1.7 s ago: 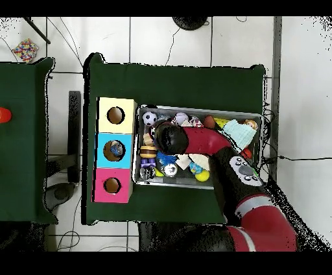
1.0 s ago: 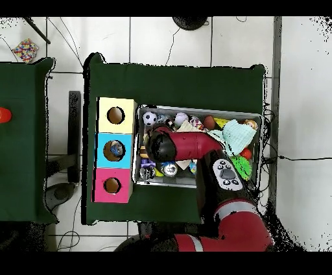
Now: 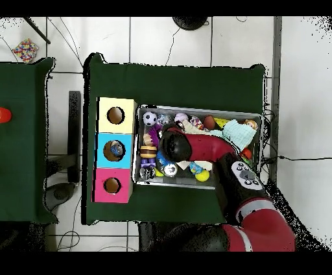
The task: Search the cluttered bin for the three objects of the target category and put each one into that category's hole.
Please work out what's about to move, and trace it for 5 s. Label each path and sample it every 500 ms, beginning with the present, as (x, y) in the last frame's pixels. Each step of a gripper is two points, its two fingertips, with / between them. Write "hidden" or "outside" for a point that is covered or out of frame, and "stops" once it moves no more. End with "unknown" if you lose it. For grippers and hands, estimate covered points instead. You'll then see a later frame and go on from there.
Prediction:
gripper: (165, 126)/(173, 122) (162, 122)/(171, 119) (162, 119)/(170, 116) (162, 119)/(169, 116) (162, 118)/(169, 115) (164, 114)/(164, 114) (167, 111)/(167, 111) (162, 114)/(162, 114) (151, 126)/(151, 126) (153, 132)/(159, 129) (154, 133)/(162, 128)

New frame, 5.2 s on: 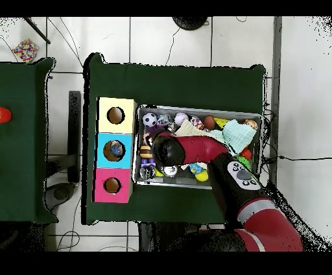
crushed clear plastic bottle: (164, 120) (164, 120) (163, 120) (163, 120) (164, 120) (166, 121) (167, 121) (167, 121) (169, 120) (172, 119) (174, 118)
white baseball: (181, 119) (181, 119) (181, 119) (181, 119) (181, 119) (183, 119) (183, 119) (183, 119) (185, 119) (188, 118) (191, 118)
gripper: (155, 133)/(163, 128) (157, 128)/(165, 123) (159, 123)/(168, 118) (161, 123)/(169, 118) (165, 124)/(173, 118) (166, 124)/(174, 118) (169, 123)/(172, 120) (172, 123)/(172, 123) (173, 122)/(173, 122) (180, 121)/(180, 121) (189, 119)/(189, 119)

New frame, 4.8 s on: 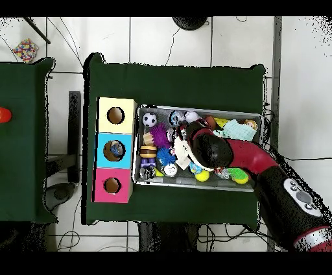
crushed clear plastic bottle: (177, 118) (169, 119) (167, 120) stops
gripper: (185, 121)/(185, 121) (188, 118)/(188, 118) (170, 121)/(170, 121) (150, 134)/(150, 134) (139, 140)/(139, 140) (146, 142)/(153, 135) (151, 138)/(159, 131) (156, 125)/(164, 119) (154, 126)/(161, 119) (160, 123)/(167, 116) (172, 119)/(180, 112)

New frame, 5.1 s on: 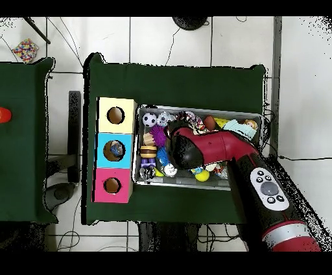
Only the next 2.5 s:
gripper: (173, 119)/(181, 112) (179, 119)/(187, 113) (180, 121)/(188, 115) (176, 121)/(184, 115) (175, 121)/(183, 115) (176, 119)/(183, 112)

